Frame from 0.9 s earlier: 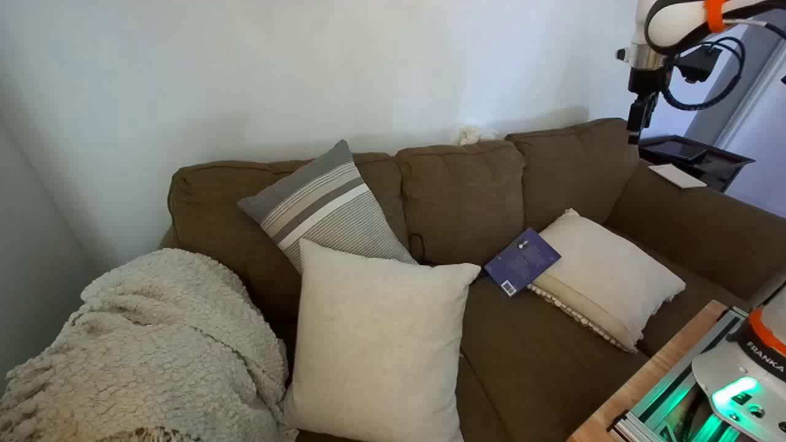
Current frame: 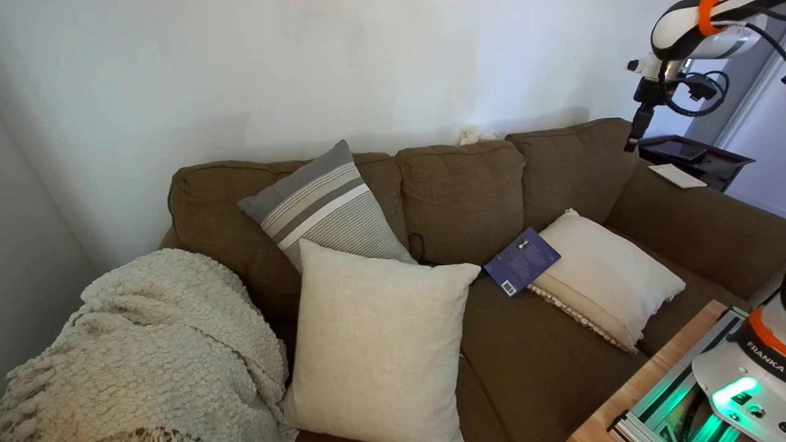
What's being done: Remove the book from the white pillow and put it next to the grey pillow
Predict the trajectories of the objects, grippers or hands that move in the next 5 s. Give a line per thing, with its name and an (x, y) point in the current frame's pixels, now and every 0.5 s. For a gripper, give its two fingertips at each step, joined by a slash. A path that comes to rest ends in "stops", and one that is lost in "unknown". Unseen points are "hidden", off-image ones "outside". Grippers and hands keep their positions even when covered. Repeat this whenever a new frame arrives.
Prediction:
purple book: (521, 262) (521, 262) (521, 262) (521, 262) (521, 262) (521, 262) (524, 262) (534, 262) (545, 263) (544, 252) (513, 233)
gripper: (632, 141)/(630, 151) (626, 181)/(625, 184) (617, 180)/(616, 182) (587, 228)/(583, 229) (577, 248)/(571, 249) (559, 243)/(553, 247) (541, 252)/(539, 253) (541, 253)/(540, 253) (561, 245)/(562, 246) (560, 231)/(561, 232) (528, 213)/(530, 215)

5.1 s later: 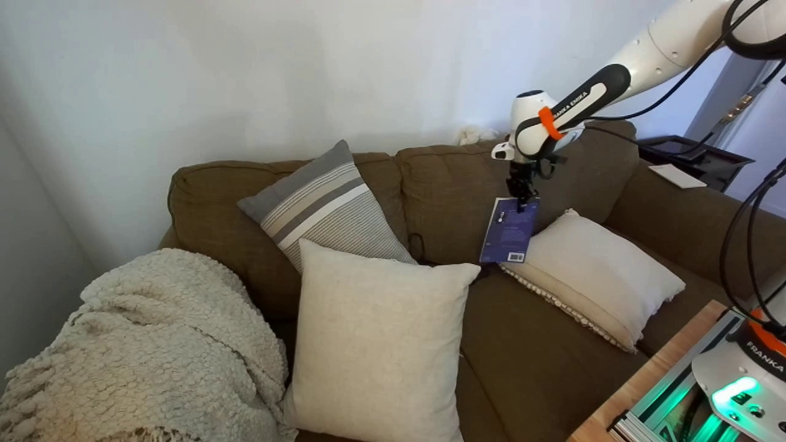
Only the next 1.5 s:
purple book: (508, 231) (478, 244) (461, 255) (447, 262)
gripper: (520, 210)/(522, 212) (483, 223)/(485, 223) (465, 232)/(467, 233) (451, 240)/(454, 241)

